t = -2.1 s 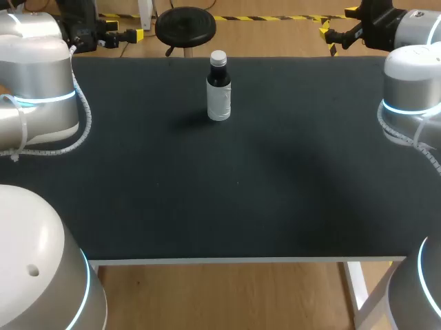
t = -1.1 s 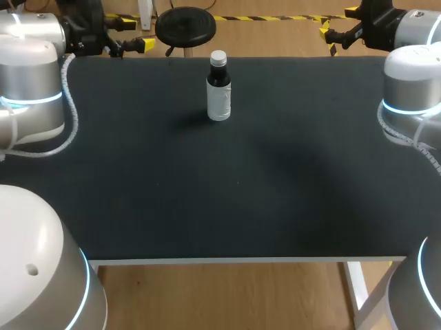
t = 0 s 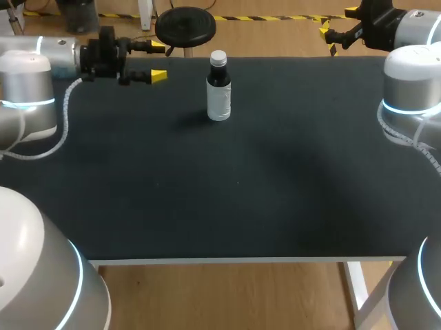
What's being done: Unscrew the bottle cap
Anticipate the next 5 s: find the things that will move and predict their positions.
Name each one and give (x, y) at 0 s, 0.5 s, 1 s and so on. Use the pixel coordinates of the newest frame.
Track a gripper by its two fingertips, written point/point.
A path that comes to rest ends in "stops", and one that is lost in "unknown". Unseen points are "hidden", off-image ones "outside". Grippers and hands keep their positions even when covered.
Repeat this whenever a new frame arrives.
robot's left gripper: (167, 49)/(167, 71) (183, 49)/(183, 70) (196, 53)/(195, 73) (209, 53)/(207, 72) (216, 53)/(214, 72) (223, 55)/(220, 74) (227, 55)/(223, 74) (226, 60)/(225, 68) (225, 59)/(223, 68) (226, 55)/(221, 73) (228, 56)/(224, 71)

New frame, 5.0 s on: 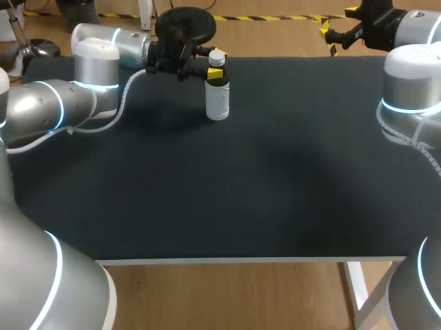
robot's right gripper: (320, 30)/(343, 12) (320, 30)/(343, 12) (320, 30)/(343, 12) (320, 30)/(343, 12) (314, 30)/(336, 13) (296, 35)/(306, 15) (292, 39)/(297, 21) (293, 38)/(296, 20) (270, 47)/(273, 29) (245, 56)/(250, 37) (227, 60)/(237, 41)

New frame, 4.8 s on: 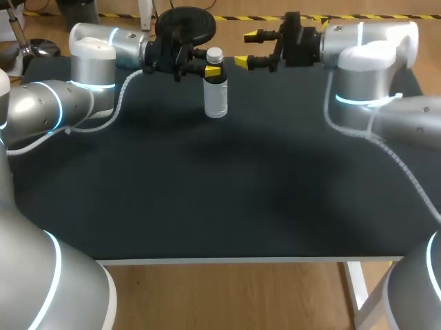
robot's right gripper: (233, 59)/(241, 39) (218, 60)/(229, 41) (203, 63)/(216, 44) (197, 65)/(212, 47) (201, 60)/(218, 43) (201, 60)/(218, 44) (202, 58)/(215, 46) (205, 56)/(212, 49) (207, 56)/(213, 49) (208, 56)/(209, 48) (209, 59)/(206, 51)

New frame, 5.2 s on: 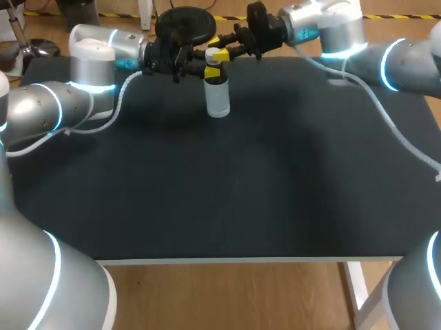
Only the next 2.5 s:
white bottle cap: (214, 54) (217, 48) (248, 43) (282, 62) (286, 83) (284, 98)
robot's right gripper: (211, 56)/(206, 49) (217, 50)/(211, 42) (253, 42)/(246, 33) (282, 65)/(276, 57) (286, 86)/(281, 79) (281, 100)/(279, 93)

